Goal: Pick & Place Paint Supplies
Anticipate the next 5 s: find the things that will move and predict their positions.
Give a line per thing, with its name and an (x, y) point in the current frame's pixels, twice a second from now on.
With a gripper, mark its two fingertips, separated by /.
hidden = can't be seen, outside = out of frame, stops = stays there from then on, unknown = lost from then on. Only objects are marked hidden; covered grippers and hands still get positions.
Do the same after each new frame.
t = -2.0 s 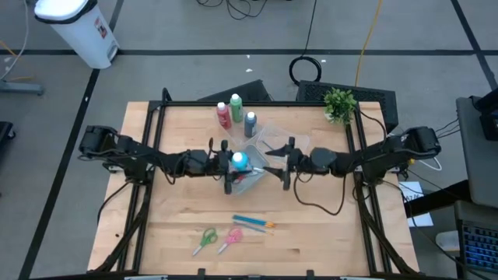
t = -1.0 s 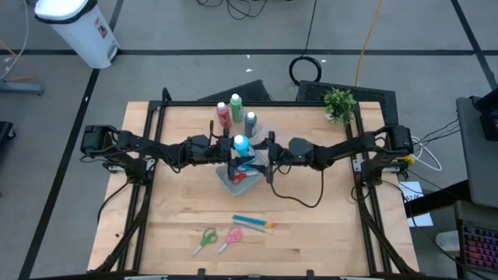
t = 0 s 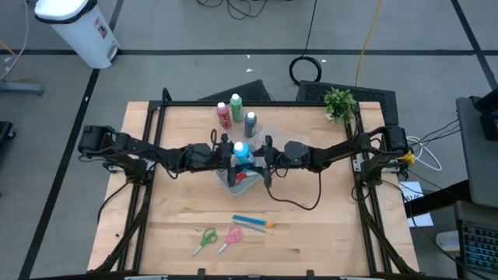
light blue paint bottle: (243, 153) (244, 152) (244, 154) (244, 155) (245, 155) (245, 155) (243, 152) (233, 138) (227, 128) (233, 128) (237, 129)
robot's left gripper: (251, 150)/(253, 163) (242, 140)/(247, 162) (239, 137)/(244, 157) (238, 143)/(241, 156) (240, 142)/(242, 155) (241, 142)/(243, 155) (241, 143)/(242, 149) (223, 119)/(226, 126) (222, 114)/(226, 120) (232, 116)/(235, 121) (236, 119)/(239, 124)
robot's right gripper: (244, 164)/(245, 154) (244, 164)/(245, 154) (245, 164)/(246, 155) (245, 164)/(246, 155) (245, 164)/(246, 155) (245, 164)/(246, 155) (245, 164)/(246, 155) (250, 164)/(252, 149) (259, 161)/(260, 147) stops

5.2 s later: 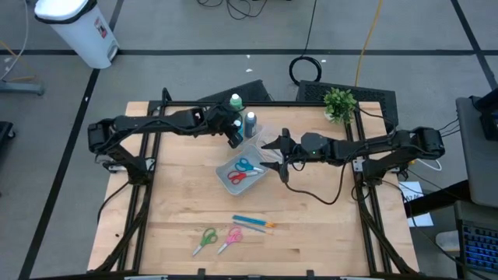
robot's left gripper: (236, 122)/(240, 126) (239, 122)/(242, 127) (237, 123)/(243, 131) (232, 119)/(237, 128) (221, 186)/(217, 198) (210, 231)/(206, 243) (206, 224)/(206, 234) (209, 221)/(210, 231) (207, 222)/(208, 232) (207, 222)/(209, 231) (205, 222)/(205, 222)
robot's right gripper: (260, 162)/(261, 147) (260, 162)/(261, 148) (260, 162)/(261, 148) (260, 162)/(261, 148) (260, 162)/(261, 148) (260, 162)/(261, 148) (262, 185)/(262, 169) (268, 207)/(267, 189) (271, 212)/(268, 194) stops

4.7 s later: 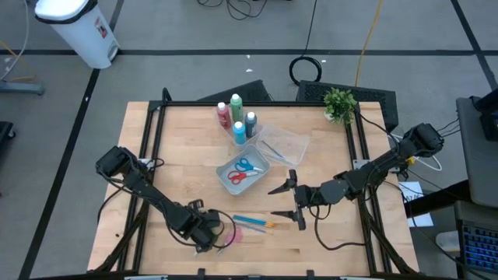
green scissors: (206, 240) (206, 238) (205, 236) (201, 230) (198, 215) (196, 208) (198, 214) (203, 223) (208, 232) (210, 216) (212, 194)
robot's left gripper: (207, 224)/(208, 228) (205, 222)/(206, 222) (211, 223)/(211, 223) (206, 217)/(206, 217) (203, 203)/(203, 203) (200, 198)/(200, 198) (201, 201)/(201, 201) (210, 221)/(209, 221) (212, 231)/(211, 231) (220, 201)/(220, 202) (214, 172)/(214, 173)

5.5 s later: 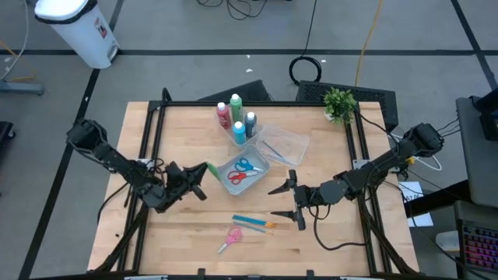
green scissors: (213, 172) (213, 172) (215, 177) (216, 178) (228, 191) (234, 181) (238, 177) (242, 178) (244, 179) stops
robot's left gripper: (208, 164)/(208, 164) (208, 164)/(208, 164) (209, 167)/(209, 167) (206, 166)/(206, 166) (229, 185)/(230, 185) (233, 164)/(233, 164) (240, 161)/(240, 161) (243, 167)/(243, 167) stops

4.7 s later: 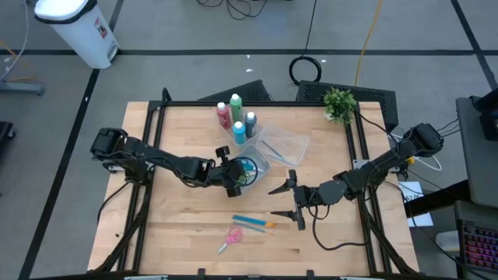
pink scissors: (231, 239) (231, 239) (231, 239) (231, 239) (231, 239) (231, 239) (231, 238) (226, 239) (222, 240) stops
robot's left gripper: (243, 166)/(243, 167) (242, 162)/(244, 170) (240, 181)/(242, 193) (233, 216)/(232, 228) (233, 226)/(232, 238) (232, 223)/(233, 234) (226, 219)/(227, 230) (216, 223)/(217, 234) (213, 220)/(215, 231) (214, 219)/(214, 230) (219, 226)/(214, 237)

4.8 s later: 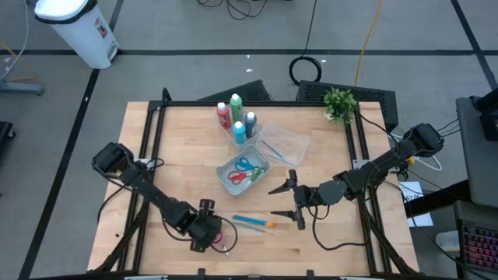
pink scissors: (220, 241) (220, 242) (220, 242) (220, 242) (222, 241) (225, 239) (224, 234) (223, 233) (225, 227) (227, 221) (229, 217)
robot's left gripper: (215, 221)/(212, 233) (223, 229)/(217, 239) (221, 228)/(216, 238) (219, 233)/(216, 237) (219, 233)/(217, 236) (219, 232)/(217, 236) (221, 228)/(220, 232) (223, 227)/(222, 230) stops

